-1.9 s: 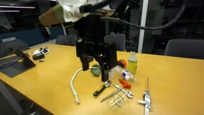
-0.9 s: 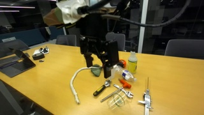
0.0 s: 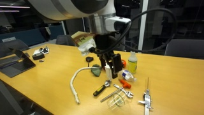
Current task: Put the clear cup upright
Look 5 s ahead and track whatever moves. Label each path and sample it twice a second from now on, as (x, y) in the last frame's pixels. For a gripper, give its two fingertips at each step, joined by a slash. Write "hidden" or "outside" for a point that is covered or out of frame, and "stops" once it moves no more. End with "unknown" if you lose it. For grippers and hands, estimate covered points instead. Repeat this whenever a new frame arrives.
clear plastic cup: (117, 101) (117, 101) (117, 101) (117, 101) (118, 100) (123, 98) (138, 96) (151, 97) (164, 99) (177, 102) (185, 107)
gripper: (115, 77)/(104, 67) (117, 86)/(107, 75) (120, 96)/(110, 85) (126, 104)/(115, 92) (124, 106)/(115, 95) (124, 102)/(120, 96) (143, 95)/(139, 91) (158, 94)/(154, 90) (160, 101)/(158, 97) (174, 108)/(171, 103) (181, 111)/(177, 106)

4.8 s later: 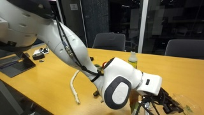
silver caliper: (147, 99) (147, 99) (147, 99) (147, 99) (146, 99) (145, 99) (141, 99) (139, 100) stops
clear water bottle with blue label: hidden hidden hidden hidden (125, 72) (125, 72) hidden hidden (118, 72) hidden (118, 71)
gripper: (180, 111)/(177, 106) (181, 112)/(178, 107) outside/(183, 111) outside/(184, 111) outside/(169, 109) outside/(165, 108) outside/(152, 101) (143, 104)/(136, 92) (133, 92)/(125, 81) (120, 89)/(111, 77) (108, 75)/(99, 62)

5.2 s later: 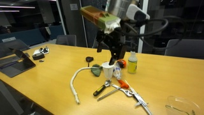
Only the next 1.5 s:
gripper: (111, 65)/(99, 53) (102, 45)/(86, 37) (95, 42)/(77, 36) (95, 42)/(77, 36)

